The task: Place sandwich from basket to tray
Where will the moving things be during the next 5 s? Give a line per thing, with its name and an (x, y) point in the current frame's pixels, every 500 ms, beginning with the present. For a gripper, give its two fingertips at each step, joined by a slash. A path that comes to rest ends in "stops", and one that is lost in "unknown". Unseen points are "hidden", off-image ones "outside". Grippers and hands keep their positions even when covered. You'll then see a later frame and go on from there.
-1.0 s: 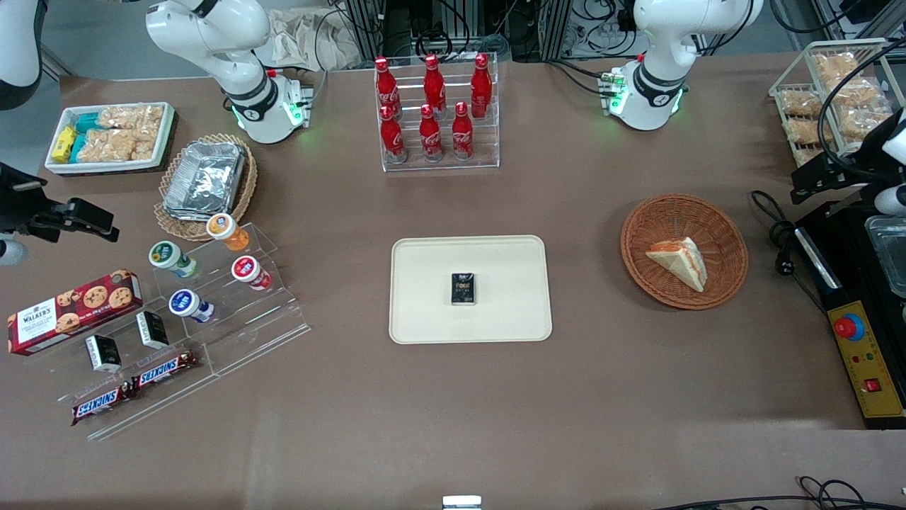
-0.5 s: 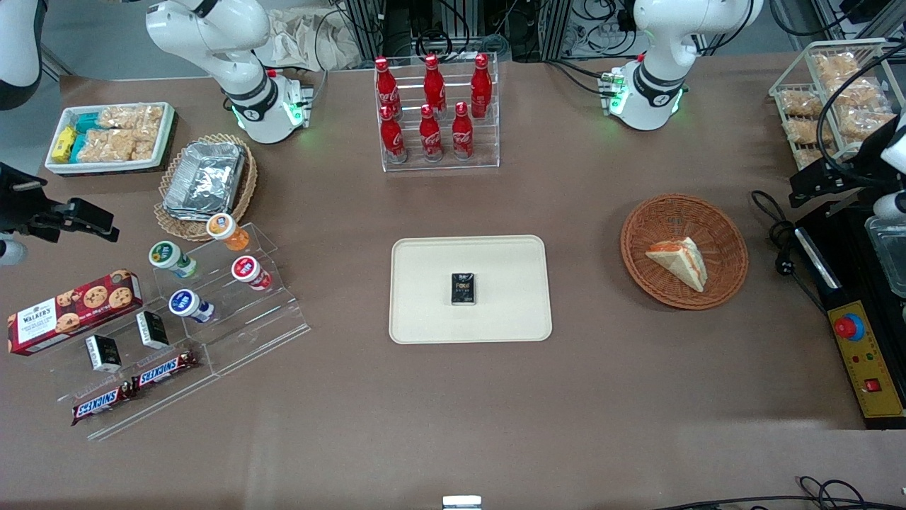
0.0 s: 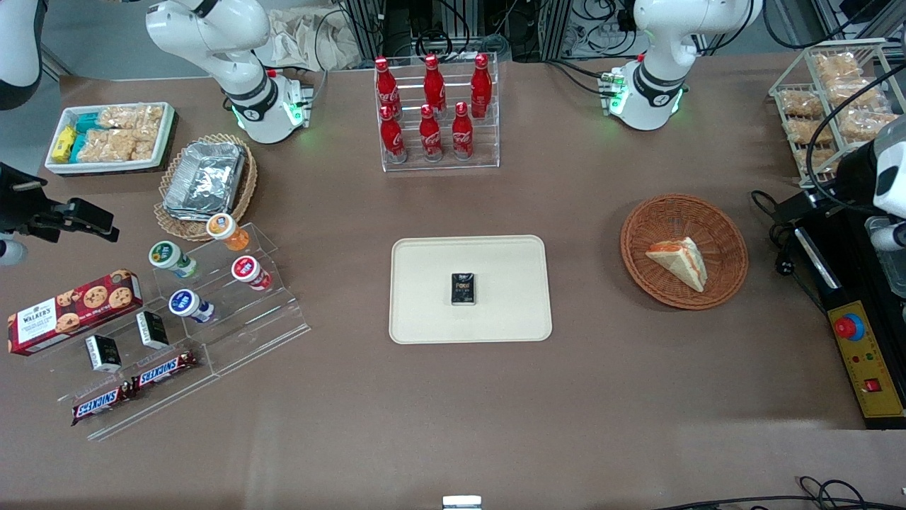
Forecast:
triangular sandwich: (681, 261) (681, 261) (681, 261) (681, 261) (681, 261) (681, 261) (681, 261) (681, 261) (692, 258) (721, 246) (671, 227)
gripper: (776, 221)/(826, 202) (745, 252)/(778, 223) (700, 260)/(727, 232) (689, 266)/(713, 237) (683, 266)/(705, 236) (678, 263)/(699, 234) (675, 266)/(693, 239) (677, 263)/(684, 251) (686, 257)/(692, 249) (715, 244)/(723, 236) (660, 219)/(672, 213)

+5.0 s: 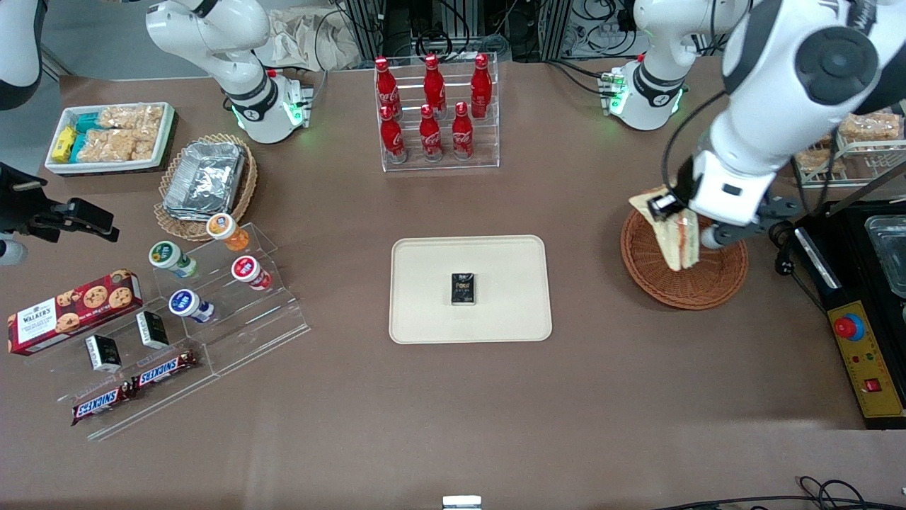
triangular sandwich: (671, 227) (596, 236) hidden hidden hidden (534, 291) stops
gripper: (660, 219)/(672, 213) (586, 217)/(599, 214) (544, 258)/(556, 256) (526, 272)/(536, 271) (522, 277)/(532, 277) (526, 283)/(539, 282) (514, 285)/(551, 281) (524, 293)/(563, 280) (587, 282)/(628, 256) (683, 235)/(727, 209) (783, 170)/(841, 168)

